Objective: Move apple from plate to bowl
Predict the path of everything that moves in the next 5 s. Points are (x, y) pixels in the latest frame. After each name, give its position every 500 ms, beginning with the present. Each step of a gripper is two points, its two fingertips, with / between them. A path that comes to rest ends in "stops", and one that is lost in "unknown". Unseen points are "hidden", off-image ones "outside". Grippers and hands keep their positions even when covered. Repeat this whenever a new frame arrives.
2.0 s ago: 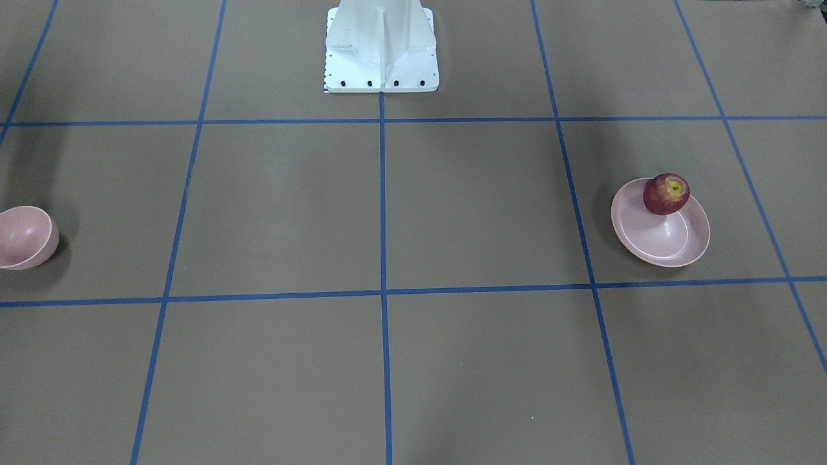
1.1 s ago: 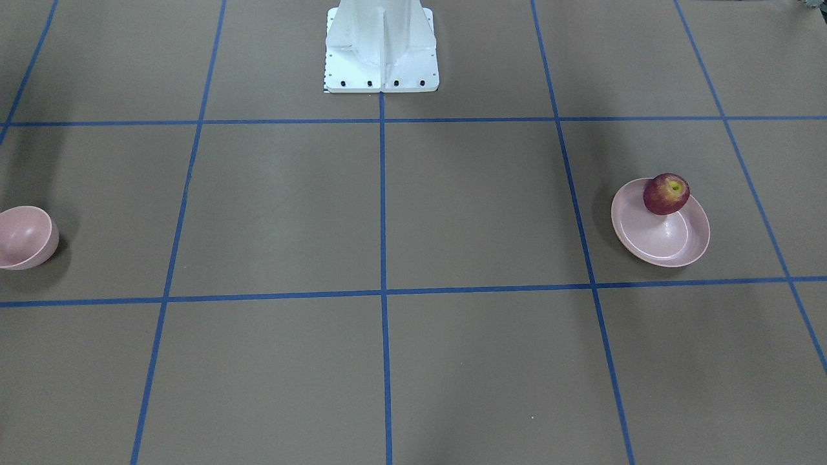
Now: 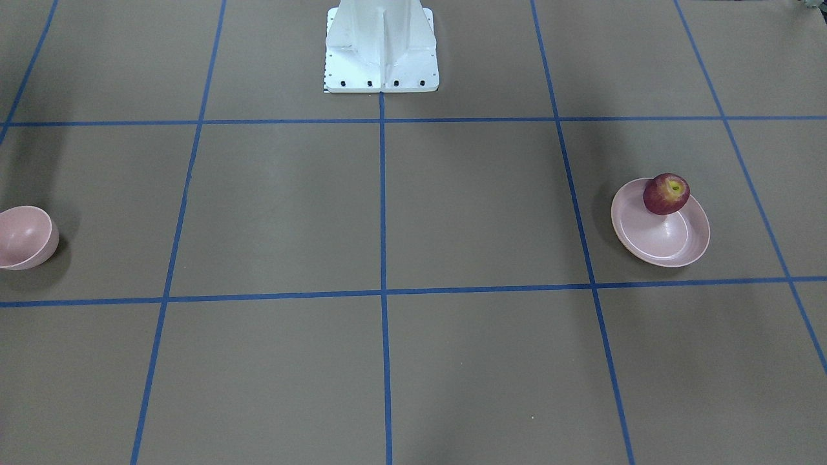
small pink bowl: (25, 238) (25, 238) (25, 238) (25, 238) (25, 238) (25, 238) (25, 238) (27, 240) (36, 248) (48, 257) (62, 266)
robot's left gripper: outside outside outside outside outside/(801, 206) outside/(788, 209) outside/(786, 206) outside/(785, 203) (815, 199)/(768, 201) (735, 181)/(692, 186) (707, 183)/(664, 188)
robot's right gripper: outside outside outside outside outside (16, 237)/outside (15, 243)/outside (8, 250)/outside (12, 253)/(10, 254) (20, 265)/(18, 265) (38, 274)/(36, 274)

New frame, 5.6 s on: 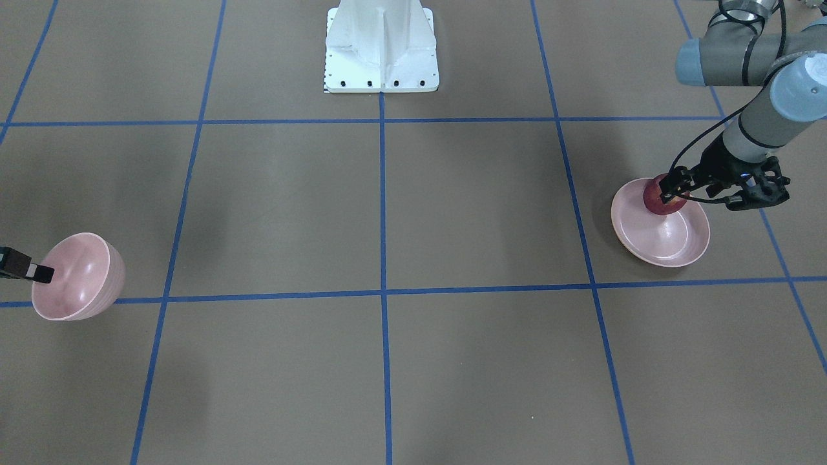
red apple: (667, 194) (667, 194) (667, 194) (665, 194) (664, 195) (642, 203) (607, 212) (578, 217) (549, 221) (505, 227) (452, 235)
small pink bowl: (79, 276) (84, 276) (91, 276) (125, 277) (159, 279) (245, 273) (328, 263) (349, 257) (370, 251) (377, 249) (377, 249)
robot's left gripper: (707, 195)/(664, 200) (699, 204)/(657, 208) (687, 202)/(646, 205) (683, 198)/(645, 201) (679, 197)/(644, 200) (650, 207)/(611, 213) (621, 216)/(580, 222) (594, 224)/(552, 232) (573, 221)/(532, 229) (498, 229)/(458, 238) (422, 238)/(381, 248)
robot's right gripper: (52, 277)/(50, 277) (62, 277)/(61, 277) (64, 277)/(62, 277) (65, 277)/(64, 277) (117, 277)/(115, 277) (226, 270)/(224, 270) (318, 262)/(316, 262) (345, 252)/(343, 252) (358, 249)/(346, 250) (355, 264)/(308, 263) (264, 290)/(213, 284)

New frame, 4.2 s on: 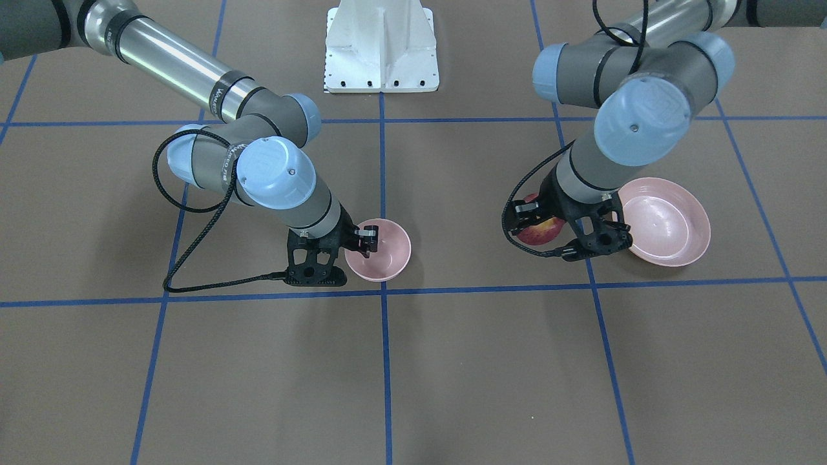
red apple: (539, 222) (486, 230) (433, 238) (380, 246) (374, 251) stops
robot's left gripper: (552, 222)/(511, 230) (468, 231)/(427, 240) (410, 241)/(370, 251) (397, 238)/(358, 247) (394, 243)/(357, 254) (399, 244)/(355, 260) (415, 238)/(367, 249) (534, 219)/(485, 227) (729, 221)/(674, 225) outside outside
robot's right gripper: (366, 252)/(339, 252) (326, 274)/(277, 271) (235, 297)/(183, 290) (208, 303)/(156, 295) (207, 303)/(154, 295) (205, 302)/(151, 296) (146, 311)/(89, 309) (40, 309)/outside outside outside outside

